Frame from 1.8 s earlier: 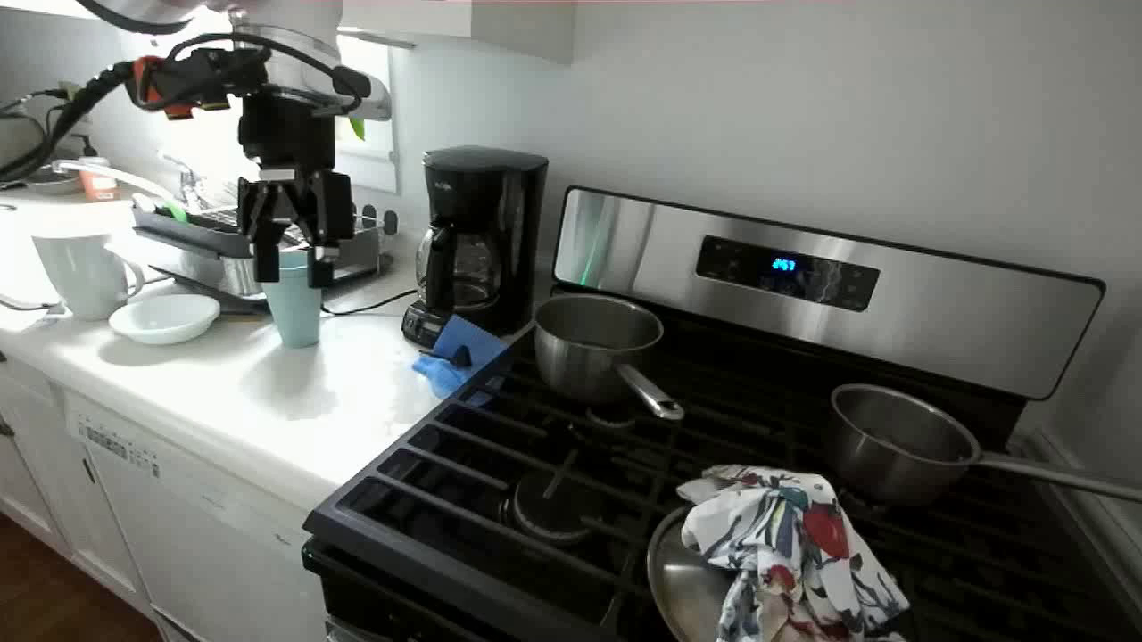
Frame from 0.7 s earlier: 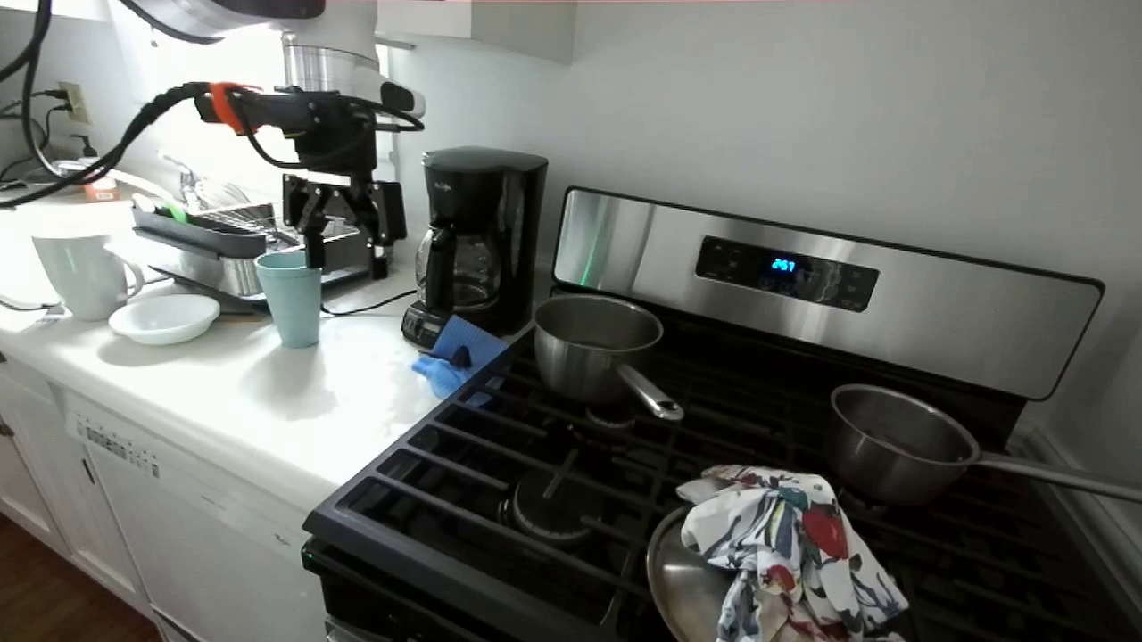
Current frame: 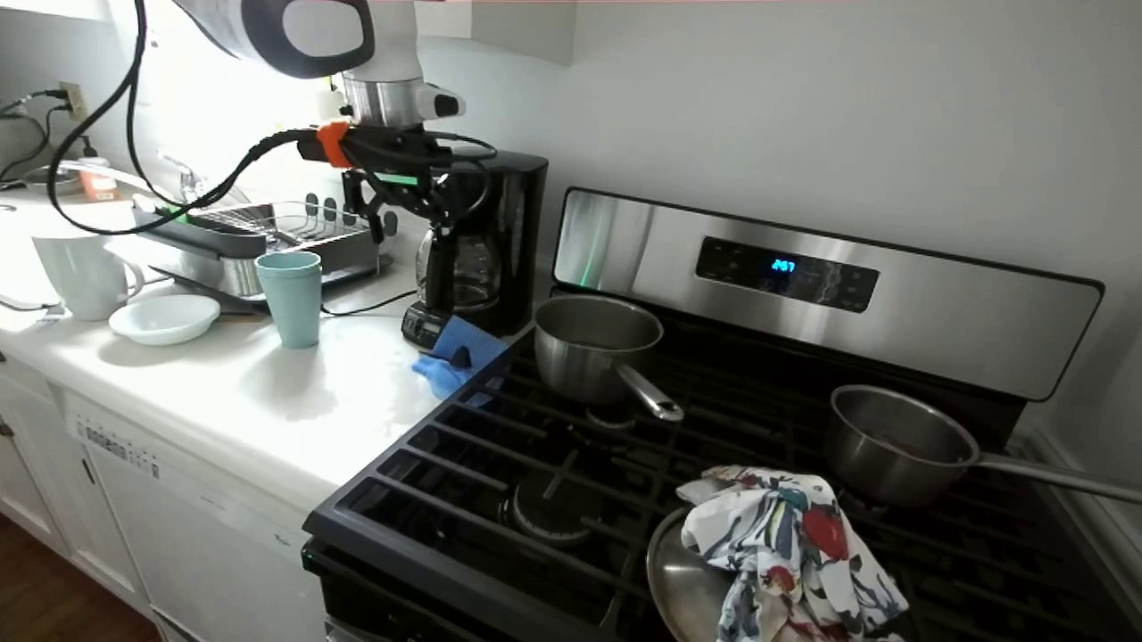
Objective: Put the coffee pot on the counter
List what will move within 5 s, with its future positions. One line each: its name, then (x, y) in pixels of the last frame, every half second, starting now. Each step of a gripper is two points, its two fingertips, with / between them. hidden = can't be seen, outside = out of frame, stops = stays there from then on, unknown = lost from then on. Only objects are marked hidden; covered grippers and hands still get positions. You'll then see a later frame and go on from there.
gripper: (442, 250)/(384, 244) (448, 252)/(392, 244) (451, 251)/(395, 244) (457, 257)/(408, 250) (465, 256)/(419, 248) (466, 261)/(425, 253) (463, 263)/(445, 260) (463, 263)/(445, 260) (456, 264)/(438, 260) (440, 267)/(423, 262) (428, 270)/(410, 264)

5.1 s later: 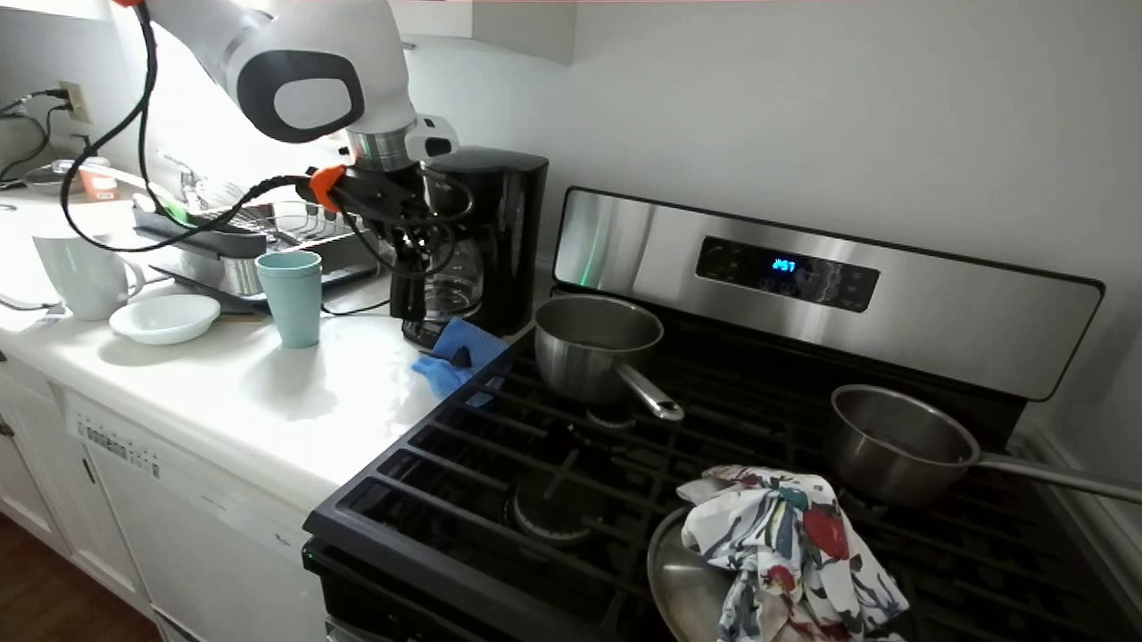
glass coffee pot with black handle: (441, 278) (440, 279) (439, 280) (435, 282) (431, 285) (427, 289) (420, 292) (419, 294) (415, 299) (412, 302) (409, 306)
gripper: (425, 269)/(408, 264) (424, 269)/(406, 264) (423, 269)/(406, 264) (417, 273)/(401, 267) (407, 288)/(390, 282) (401, 297)/(384, 292) (386, 314)/(370, 307) (386, 315)/(370, 309) (380, 321)/(364, 314) (376, 324)/(360, 318) (371, 329)/(354, 322)

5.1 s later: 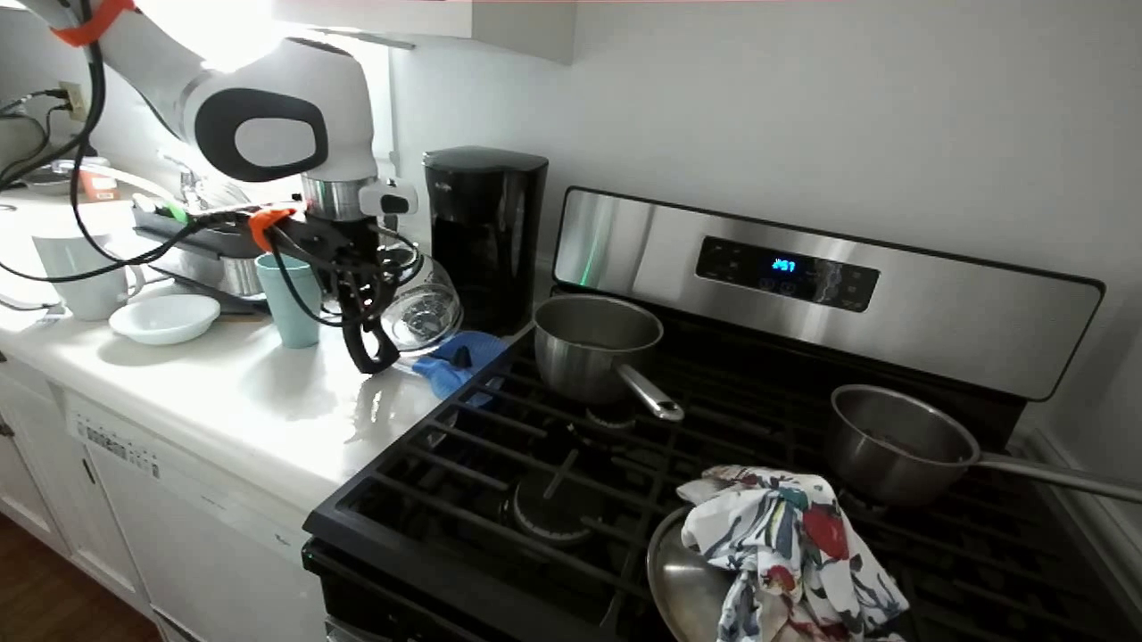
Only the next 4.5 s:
glass coffee pot with black handle: (409, 307) (401, 312) (393, 316) (386, 322) (376, 328) (366, 333) (358, 337) stops
gripper: (370, 331)/(353, 323) (360, 340)/(344, 332) (356, 337)/(340, 329) (351, 338)/(335, 329) (341, 339)/(325, 330) (334, 336)/(318, 327) (325, 342)/(309, 334) (330, 344)/(304, 331) (349, 330)/(301, 310) (370, 262)/(317, 253)

